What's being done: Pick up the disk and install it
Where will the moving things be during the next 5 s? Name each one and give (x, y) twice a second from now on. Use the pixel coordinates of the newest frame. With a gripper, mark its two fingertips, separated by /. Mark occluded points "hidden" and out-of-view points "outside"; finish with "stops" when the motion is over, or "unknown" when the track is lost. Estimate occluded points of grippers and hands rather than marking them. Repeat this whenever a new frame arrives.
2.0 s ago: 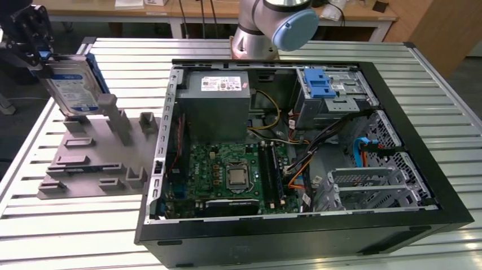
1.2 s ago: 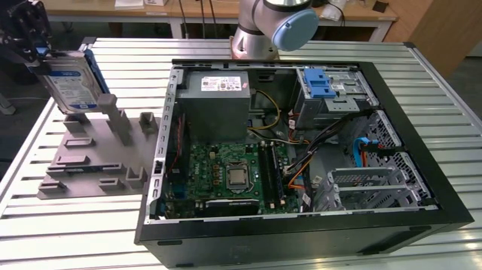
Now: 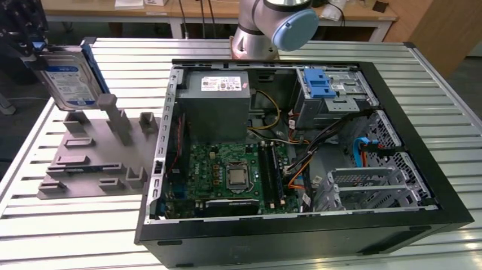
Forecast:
hard drive in blue caddy: (69, 79) (68, 77) (67, 75) (66, 73) (66, 72) (65, 70) (64, 69) (63, 67) (62, 65) (61, 63) (60, 61)
gripper: (50, 60)/(44, 69) (49, 59)/(43, 67) (48, 57)/(42, 66) (47, 55)/(40, 64) (46, 53)/(39, 62) (45, 52)/(38, 61) (43, 50)/(37, 59) (42, 48)/(36, 57) (41, 46)/(34, 55) (40, 44)/(33, 53) (38, 42)/(31, 50)

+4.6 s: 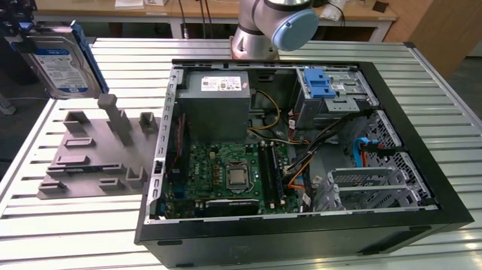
hard drive in blue caddy: (61, 63) (60, 61) (59, 59) (58, 56) (56, 53) (55, 50) (53, 47) (51, 44) (49, 40) (47, 35) (45, 31)
gripper: (39, 43)/(33, 52) (38, 41)/(31, 50) (36, 39)/(29, 47) (35, 36)/(28, 45) (33, 33)/(26, 42) (32, 31)/(24, 39) (29, 27)/(22, 36) (27, 24)/(20, 33) (24, 19)/(17, 28) (21, 14)/(13, 22) (17, 8)/(9, 16)

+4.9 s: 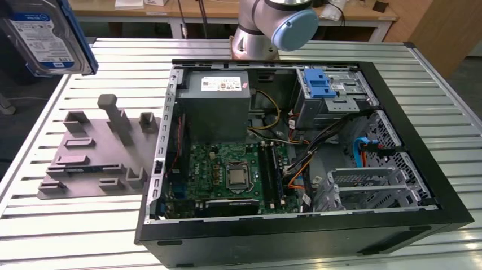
hard drive in blue caddy: (45, 32) (43, 27) (40, 23) (39, 21) (37, 20) (36, 21) (35, 22) (35, 23) (37, 24) (39, 25) (41, 26)
gripper: (18, 9)/(9, 18) (15, 4)/(6, 12) outside/(3, 7) outside/(0, 4) outside/(0, 3) outside outside outside outside stops

